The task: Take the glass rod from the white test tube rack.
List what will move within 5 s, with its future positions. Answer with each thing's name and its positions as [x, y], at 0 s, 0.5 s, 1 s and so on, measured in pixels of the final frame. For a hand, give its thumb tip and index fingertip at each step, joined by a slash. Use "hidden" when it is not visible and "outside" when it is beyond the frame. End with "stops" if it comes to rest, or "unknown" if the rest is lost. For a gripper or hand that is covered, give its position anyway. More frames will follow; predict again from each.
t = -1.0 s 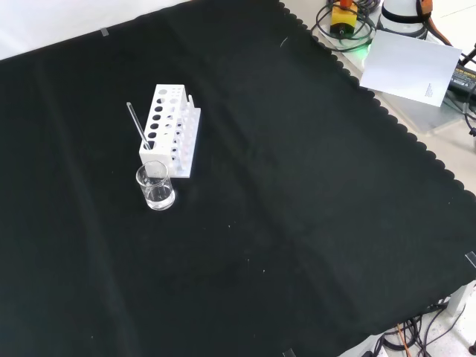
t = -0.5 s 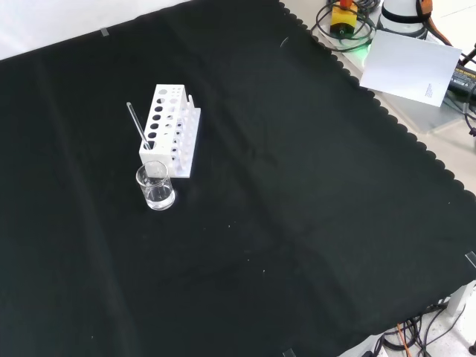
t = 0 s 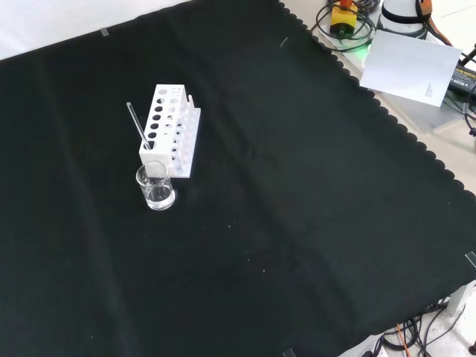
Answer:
white robot hand: outside outside outside outside [156, 34]/[116, 29] [145, 57]/[107, 56] [142, 74]/[106, 74] [141, 88]/[106, 91] [144, 99]/[111, 103] [145, 107]/[116, 111] [143, 112]/[120, 115]

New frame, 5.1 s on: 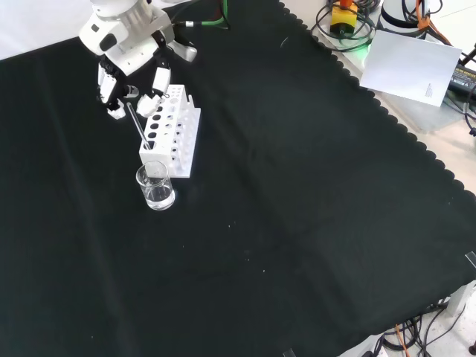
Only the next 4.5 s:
glass rod: [144, 135] [144, 135] [144, 135] [144, 135] [145, 121] [146, 104] [147, 86] [158, 83] [162, 81] [162, 81]
white robot hand: [143, 112]/[120, 116] [139, 112]/[123, 116] [140, 112]/[124, 116] [139, 114]/[128, 117] [142, 98]/[131, 98] [145, 78]/[135, 75] [148, 57]/[138, 51] [159, 51]/[148, 44] [163, 48]/[152, 41] [162, 48]/[152, 40]

